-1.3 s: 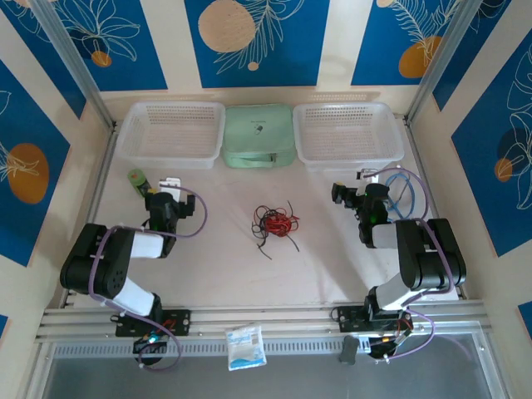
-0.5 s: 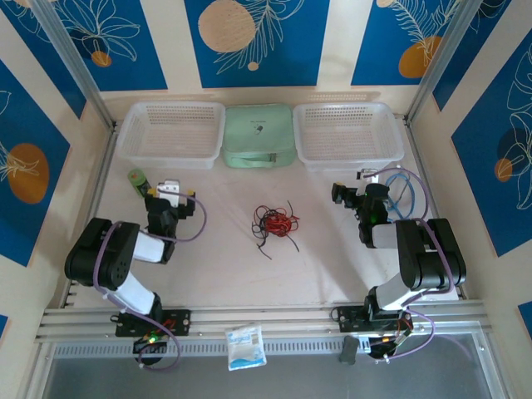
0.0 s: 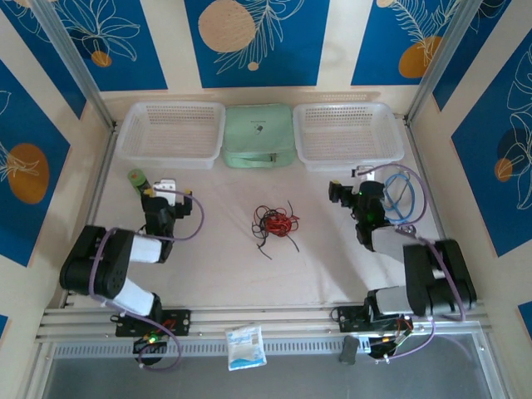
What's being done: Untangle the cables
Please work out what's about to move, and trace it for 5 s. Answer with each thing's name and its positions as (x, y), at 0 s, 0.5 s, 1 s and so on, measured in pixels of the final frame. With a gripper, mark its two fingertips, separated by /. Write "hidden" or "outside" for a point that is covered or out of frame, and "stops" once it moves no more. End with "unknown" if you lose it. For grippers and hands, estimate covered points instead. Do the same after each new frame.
red cable: (280, 224) (280, 224) (280, 225) (279, 226) (278, 227) (276, 228) (272, 225) (271, 217) (273, 210) (274, 214) (274, 219)
red cable: (277, 223) (277, 224) (276, 224) (276, 225) (274, 226) (272, 227) (268, 226) (265, 221) (267, 217) (267, 222) (264, 225)
robot's left gripper: (153, 190)/(182, 190) (177, 170)/(207, 168) (250, 208)/(273, 209) (258, 211)/(275, 211) (262, 221)/(263, 221) (259, 207)/(260, 207) (256, 213)/(257, 213) (236, 211)/(259, 213) (248, 219)/(270, 224) (261, 223)/(261, 223) (245, 224)/(246, 224)
robot's right gripper: (338, 182)/(366, 182) (303, 193)/(329, 194) (292, 214)/(310, 226) (283, 217)/(297, 231) (291, 220)/(305, 235) (281, 223)/(292, 241) (272, 227)/(274, 232) (276, 218)/(276, 218) (274, 221)/(275, 221) (276, 223)/(277, 223) (290, 227)/(294, 228)

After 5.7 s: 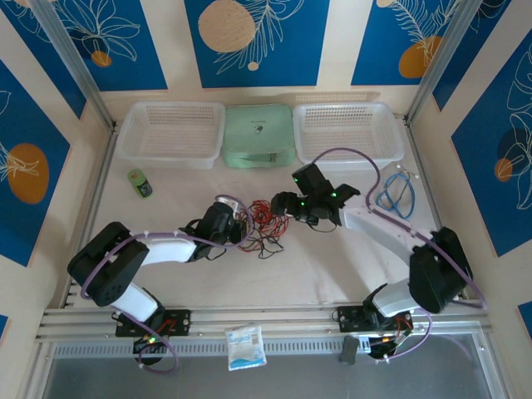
red cable: (260, 226) (258, 226) (255, 225) (254, 226) (254, 226) (252, 225) (251, 225) (251, 226) (252, 228) (254, 229) (249, 224)
black cable: (257, 236) (252, 234) (248, 233) (249, 233) (249, 233) (247, 233) (244, 233) (243, 236) (245, 240) (246, 245) (241, 241)
robot's left gripper: (243, 225)/(244, 225) (240, 226)/(241, 226) (228, 225)/(229, 225) (216, 204)/(234, 206) (225, 214)/(248, 218) (230, 220)/(252, 223) (231, 221)/(243, 222) (239, 219)/(244, 219) (242, 227)/(244, 227) (241, 227)/(242, 227) (229, 219)/(233, 219)
robot's right gripper: (277, 209)/(299, 215) (278, 218)/(287, 220) (288, 223)/(288, 223) (283, 221)/(299, 225) (274, 216)/(296, 221) (266, 213)/(287, 217) (262, 214)/(282, 217) (258, 217)/(275, 218) (261, 224)/(262, 224) (269, 230)/(270, 230) (277, 227)/(289, 233)

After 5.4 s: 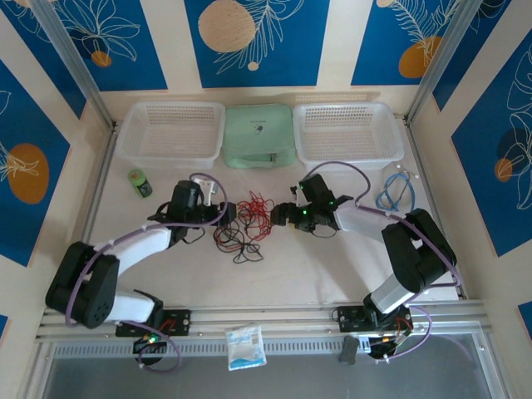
red cable: (256, 216) (263, 219) (271, 221) (280, 226) (279, 226) (280, 226) (283, 227) (296, 238) (310, 243) (318, 247) (318, 249)
red cable: (246, 220) (251, 221) (256, 223) (262, 224) (262, 224) (263, 224) (270, 225) (284, 233) (301, 237) (310, 239) (310, 239)
black cable: (237, 238) (234, 237) (230, 236) (229, 235) (233, 234) (234, 234) (241, 235) (257, 235) (275, 230) (286, 230) (287, 232)
robot's left gripper: (218, 208)/(235, 209) (218, 217)/(238, 220) (215, 219)/(216, 219) (216, 219)/(216, 219) (209, 202)/(228, 202) (212, 216)/(227, 215) (230, 218)/(230, 218) (256, 218)/(256, 218) (235, 206)/(241, 206) (230, 215)/(248, 217) (256, 226)/(273, 230)
robot's right gripper: (274, 220)/(292, 224) (259, 199)/(277, 201) (269, 211)/(269, 211) (303, 230)/(303, 230) (290, 217)/(311, 222) (244, 203)/(266, 203) (254, 212)/(264, 212) (293, 218)/(293, 218) (322, 212)/(322, 212) (333, 220)/(333, 220) (335, 236)/(351, 241)

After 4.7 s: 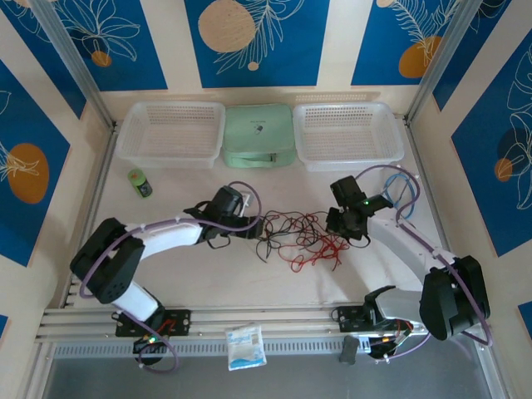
red cable: (319, 249) (318, 249) (318, 249) (304, 244) (281, 236) (269, 226) (271, 223) (268, 223) (267, 224) stops
red cable: (311, 239) (310, 239) (309, 239) (296, 233) (273, 223) (259, 216) (259, 214) (257, 212) stops
black cable: (288, 232) (287, 232) (285, 232) (274, 230) (252, 224) (237, 216) (247, 212) (245, 208) stops
robot's left gripper: (243, 224)/(260, 227) (258, 225)/(272, 228) (260, 224)/(261, 224) (269, 226)/(275, 227) (254, 193)/(276, 200) (235, 201)/(258, 209) (244, 225)/(260, 232) (238, 233)/(255, 239) (213, 225)/(230, 224) (213, 223)/(231, 222) (211, 200)/(234, 201)
robot's right gripper: (335, 229)/(338, 230) (329, 240)/(348, 245) (312, 233)/(331, 236) (313, 255)/(319, 256) (280, 238)/(281, 238) (261, 218)/(269, 224) (291, 215)/(307, 220) (277, 212)/(291, 215) (289, 217)/(290, 218) (310, 231)/(311, 231) (282, 217)/(297, 219)

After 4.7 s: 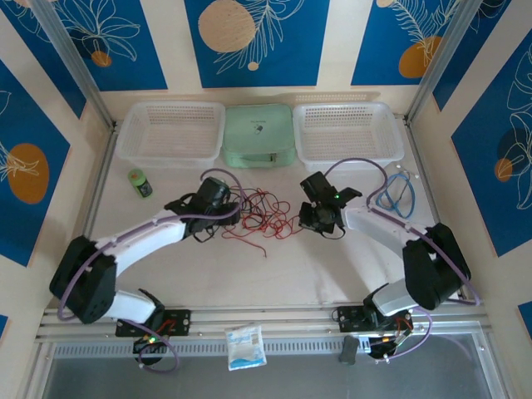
red cable: (266, 226) (264, 227) (261, 227) (259, 228) (260, 227) (265, 215) (271, 201) (277, 188) (283, 176) (293, 157) (308, 130)
robot's left gripper: (213, 211)/(234, 211) (212, 204)/(234, 205) (212, 209)/(234, 210) (211, 209)/(233, 210) (211, 209)/(233, 210) (228, 209)/(248, 218) (245, 191)/(263, 209) (254, 183)/(276, 199) (275, 173)/(295, 185) (269, 199)/(279, 204) (255, 210)/(265, 214)
robot's right gripper: (306, 223)/(310, 225) (274, 226)/(289, 229) (272, 234)/(284, 238) (275, 235)/(279, 237) (278, 230)/(278, 230) (276, 182)/(276, 182) (274, 176)/(274, 175) (296, 132)/(296, 132) (301, 130)/(301, 130) (325, 110)/(325, 110) (365, 59)/(365, 59)

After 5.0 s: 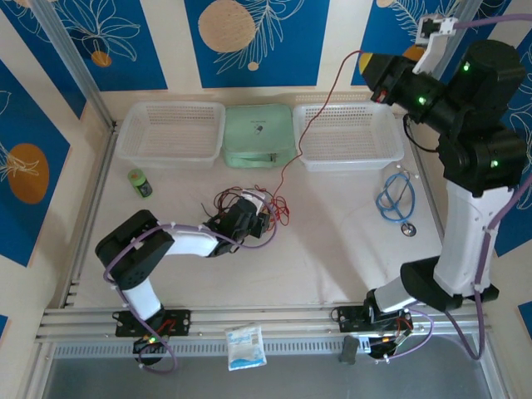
red cable: (308, 130) (345, 91) (361, 76) (349, 100) (341, 110) (330, 110) (325, 135) (332, 147) (335, 148) (337, 147) (340, 145)
robot's left gripper: (255, 210)/(265, 214) (247, 212)/(265, 219) (253, 184)/(279, 201) (232, 196)/(258, 213) (221, 201)/(249, 216) (221, 202)/(248, 216) (217, 202)/(245, 215) (212, 202)/(240, 213) (214, 203)/(243, 214) (206, 201)/(237, 209) (200, 202)/(231, 207)
robot's right gripper: (365, 58)/(365, 58) (403, 25)/(403, 25) (399, 19)/(399, 19) (370, 40)/(370, 40) (353, 64)/(353, 64) (357, 50)/(357, 50) (351, 88)/(351, 88) (378, 138)/(378, 138) (351, 144)/(377, 144) (297, 167)/(324, 156) (294, 161)/(317, 149)

